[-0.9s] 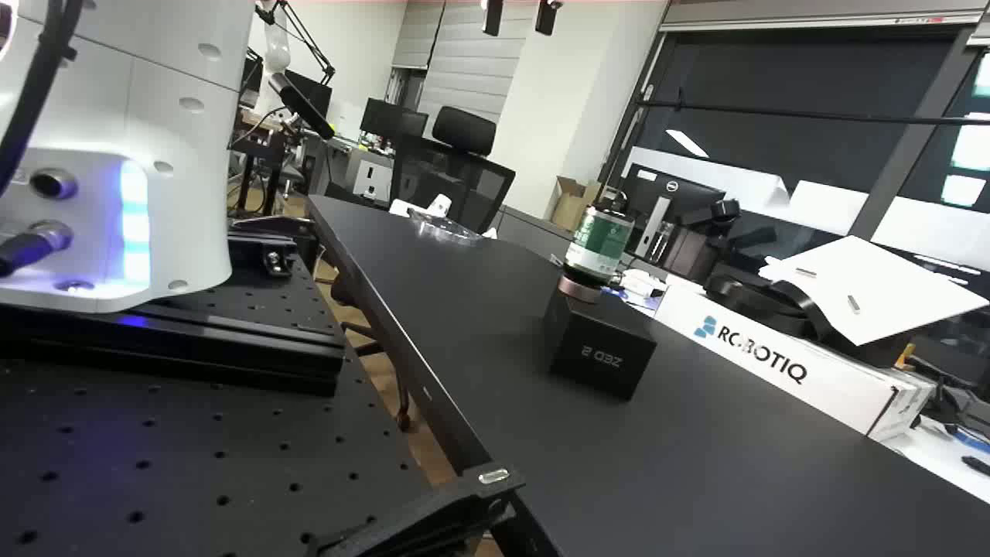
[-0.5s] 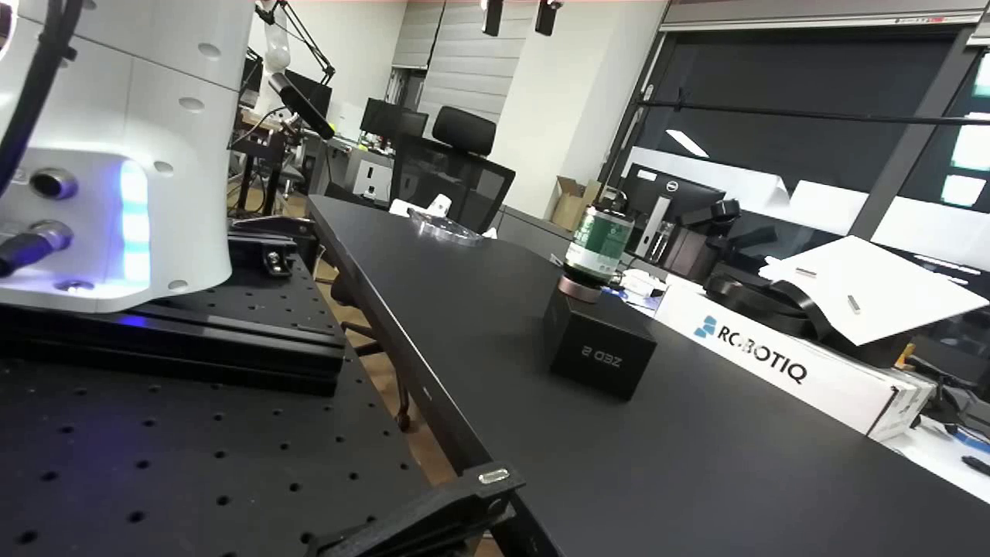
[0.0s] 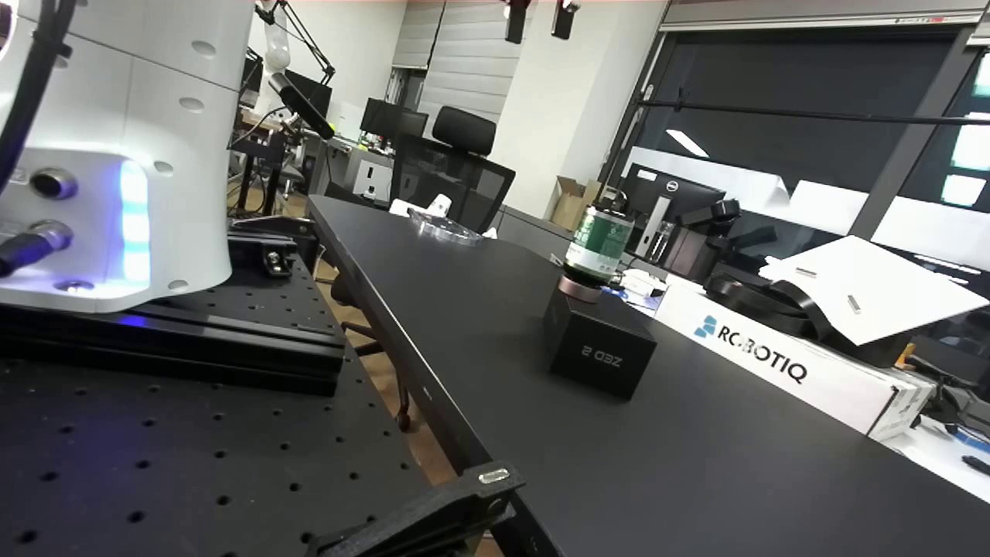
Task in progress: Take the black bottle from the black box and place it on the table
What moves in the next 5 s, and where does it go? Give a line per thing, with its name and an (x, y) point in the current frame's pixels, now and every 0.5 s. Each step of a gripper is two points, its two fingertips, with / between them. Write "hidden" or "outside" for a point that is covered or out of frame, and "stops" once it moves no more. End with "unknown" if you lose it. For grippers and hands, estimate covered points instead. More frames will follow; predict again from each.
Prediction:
gripper: (560, 38)/(517, 42) (616, 83)/(585, 88) (652, 123)/(624, 136) (652, 164)/(629, 172) (636, 193)/(617, 198) (625, 203)/(608, 207) (636, 216)/(619, 213) (631, 220)/(614, 214) (625, 215)/(609, 209) (620, 216)/(604, 210) (614, 224)/(599, 217)

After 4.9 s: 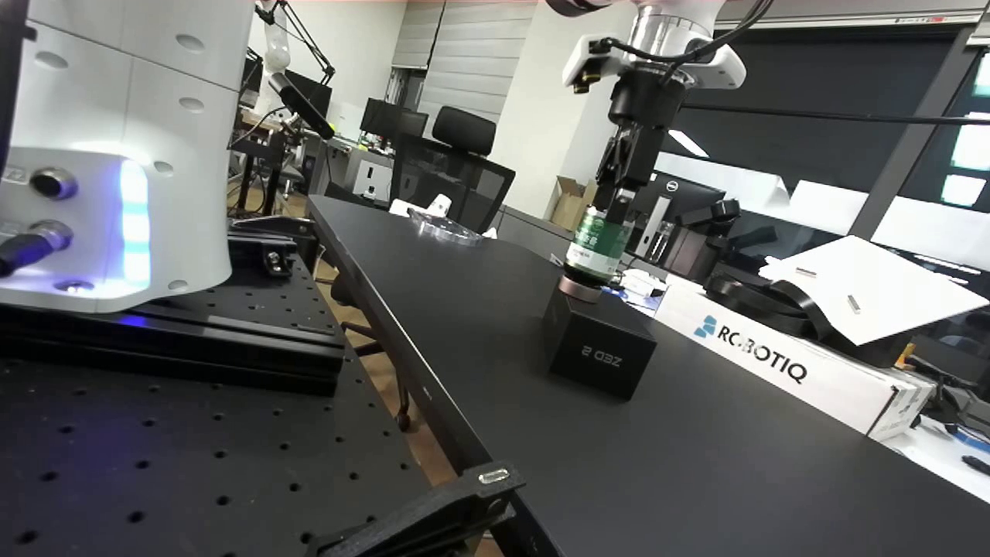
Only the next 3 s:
black bottle with green label: (596, 252) (596, 252) (596, 252) (614, 228) (675, 221) (727, 254) (733, 327)
gripper: (615, 222)/(599, 215) (616, 234)/(600, 225) (613, 241)/(601, 233) (629, 214)/(614, 207) (678, 196)/(660, 190) (760, 231)/(737, 223) (755, 323)/(734, 309)

